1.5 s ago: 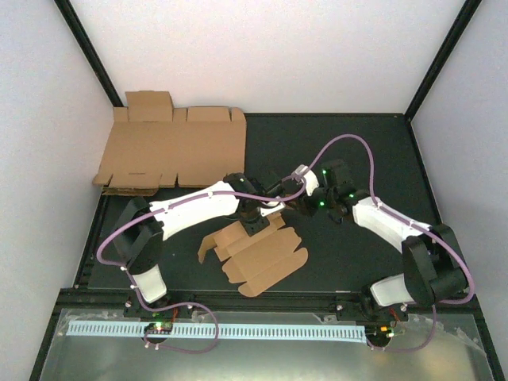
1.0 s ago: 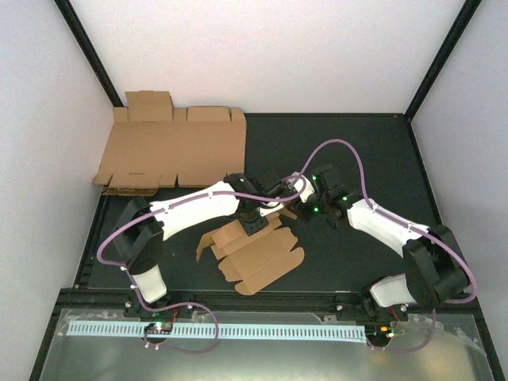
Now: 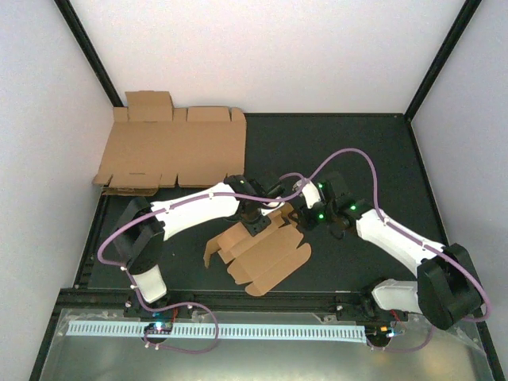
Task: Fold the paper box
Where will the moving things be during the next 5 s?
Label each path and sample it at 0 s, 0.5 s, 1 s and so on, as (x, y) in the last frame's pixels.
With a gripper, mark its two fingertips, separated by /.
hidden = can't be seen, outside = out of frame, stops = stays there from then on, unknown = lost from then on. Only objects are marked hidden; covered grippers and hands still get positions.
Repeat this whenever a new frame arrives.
small brown cardboard box: (261, 250) (265, 254) (268, 258) (271, 260) stops
robot's left gripper: (251, 219)/(259, 230) (254, 221)/(263, 232) (257, 224)/(265, 235) (259, 227)/(268, 237) (261, 229)/(270, 239) stops
robot's right gripper: (289, 216)/(295, 212) (285, 229)/(291, 224) (280, 230)/(287, 224) (279, 233)/(286, 228) (279, 236)/(285, 231) (278, 236)/(284, 231) (278, 237)/(284, 231) (282, 233)/(289, 226) (293, 222)/(306, 214) (292, 228)/(305, 220) (283, 237)/(292, 227)

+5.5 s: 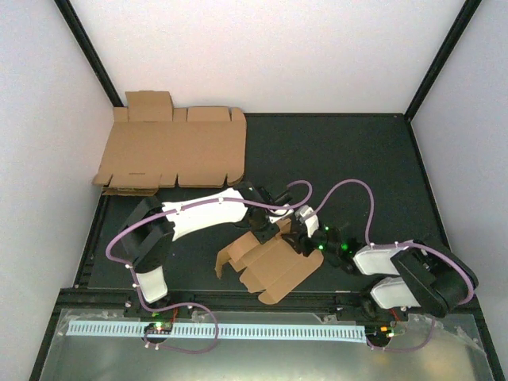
small brown cardboard box: (272, 261) (274, 266) (273, 260) (274, 257) (273, 247) (272, 238) (278, 222) (290, 201) (301, 180) stops
robot's left gripper: (261, 230)/(269, 240) (263, 233)/(271, 242) (263, 229)/(272, 237) (265, 230)/(274, 237) (263, 227)/(275, 237) (247, 188)/(270, 208) (213, 182)/(240, 197) (216, 199)/(238, 205) (226, 201)/(244, 209) (251, 197)/(265, 205) (249, 200)/(258, 203)
robot's right gripper: (281, 236)/(289, 227) (282, 226)/(287, 222) (284, 218)/(285, 217) (285, 221)/(287, 219) (285, 219)/(286, 218) (290, 213)/(292, 212) (301, 190)/(302, 190) (323, 189)/(324, 190) (329, 190)/(330, 191) (330, 193)/(331, 194) (332, 189)/(333, 190)

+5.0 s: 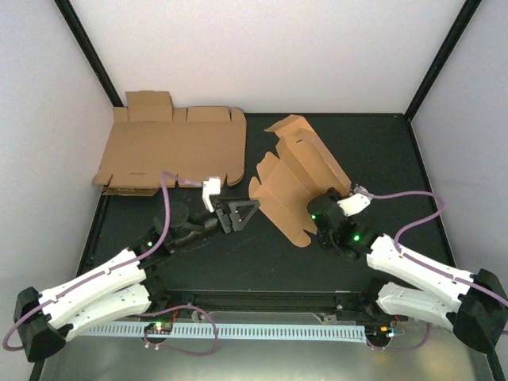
small brown cardboard box: (300, 179) (291, 174) (283, 169) (274, 164) (280, 190) (283, 200) (285, 204) stops
robot's left gripper: (249, 200)/(259, 203) (260, 201)/(260, 201) (251, 189)/(251, 189) (242, 184)/(242, 184) (244, 207)/(245, 207) (248, 213)/(248, 213) (249, 213)/(249, 213) (248, 213)/(248, 213) (248, 213)/(249, 213) (245, 212)/(251, 217) (236, 202)/(257, 222)
robot's right gripper: (332, 189)/(333, 190) (330, 188)/(332, 191) (306, 179)/(328, 196) (286, 205)/(313, 200) (301, 199)/(328, 194) (301, 203)/(324, 196) (301, 205)/(324, 198) (309, 201)/(330, 197) (310, 191)/(328, 189) (308, 196)/(326, 193) (305, 201)/(321, 195)

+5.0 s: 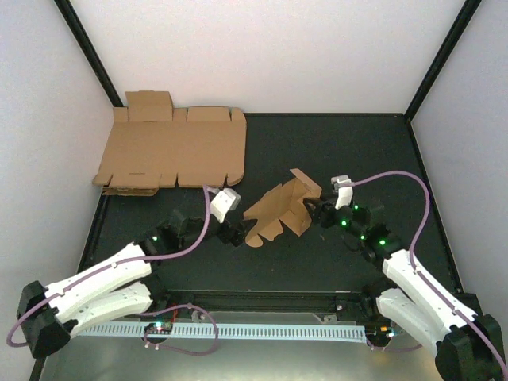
robot's left gripper: (235, 202)/(256, 221) (224, 168)/(249, 184) (251, 162)/(261, 162) (277, 175)/(283, 175) (280, 186)/(287, 187) stops
robot's right gripper: (304, 201)/(321, 196) (303, 202)/(319, 196) (302, 202)/(318, 196) (302, 202)/(317, 195) (301, 202)/(316, 196) (302, 201)/(319, 194) (305, 201)/(324, 193) (310, 197)/(331, 187) (307, 174)/(322, 169) (298, 193)/(307, 189) (295, 197)/(307, 190)

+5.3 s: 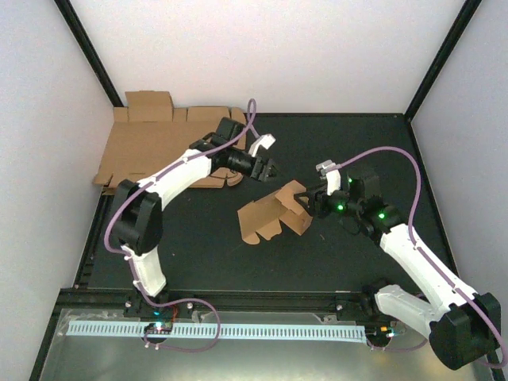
robot's left gripper: (276, 176)/(286, 178) (249, 172)/(264, 186) (250, 184)/(264, 215) (251, 184)/(264, 215) (259, 186)/(267, 205) (264, 194)/(264, 195) (259, 194)/(259, 194) (264, 191)/(264, 193) (264, 195)/(265, 196) stops
robot's right gripper: (295, 197)/(307, 190) (295, 197)/(307, 190) (295, 197)/(307, 190) (294, 197)/(307, 190) (294, 197)/(306, 190) (293, 197)/(305, 189) (292, 198)/(304, 191) (293, 198)/(305, 190) (293, 194)/(311, 184) (288, 208)/(306, 196) (286, 207)/(304, 195)

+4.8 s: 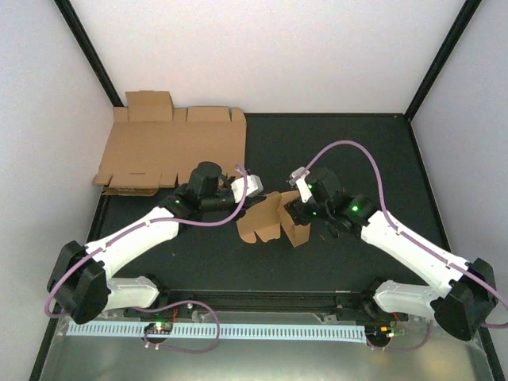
small brown cardboard box: (275, 217) (275, 216) (275, 216) (275, 218) (277, 222) (273, 224) (266, 225) (259, 226) (262, 224) (260, 220) (268, 223)
robot's left gripper: (264, 196)/(265, 198) (257, 181)/(266, 205) (225, 188)/(248, 206) (226, 207)/(244, 219) (237, 210)/(244, 216) (243, 198)/(243, 198) (234, 210)/(234, 210) (243, 211)/(243, 212) (251, 203)/(251, 203) stops
robot's right gripper: (286, 207)/(304, 195) (287, 206)/(304, 195) (286, 206)/(303, 195) (287, 209)/(307, 196) (289, 218)/(310, 203) (289, 213)/(310, 199) (285, 213)/(303, 206) (281, 213)/(296, 206) (292, 215)/(306, 211) stops

